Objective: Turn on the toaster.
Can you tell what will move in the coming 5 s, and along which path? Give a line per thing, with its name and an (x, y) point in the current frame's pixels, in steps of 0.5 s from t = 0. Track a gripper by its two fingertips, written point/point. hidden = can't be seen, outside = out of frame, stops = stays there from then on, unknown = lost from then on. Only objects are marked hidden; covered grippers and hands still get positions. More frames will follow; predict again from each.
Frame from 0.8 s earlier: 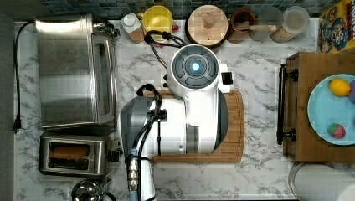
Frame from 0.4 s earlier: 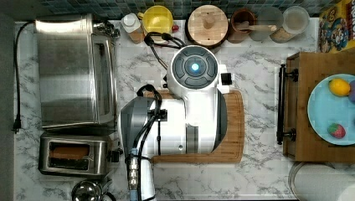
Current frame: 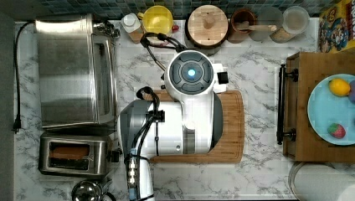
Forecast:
gripper: (185, 93)/(180, 89) (172, 110)/(168, 107) (150, 135)/(145, 133) (135, 152)/(131, 151) (118, 152)/(113, 152) (115, 157)/(110, 158) (116, 156)/(111, 156) (116, 157)/(111, 157) (121, 157)/(116, 157) (120, 157)/(115, 157) (122, 152)/(118, 152)

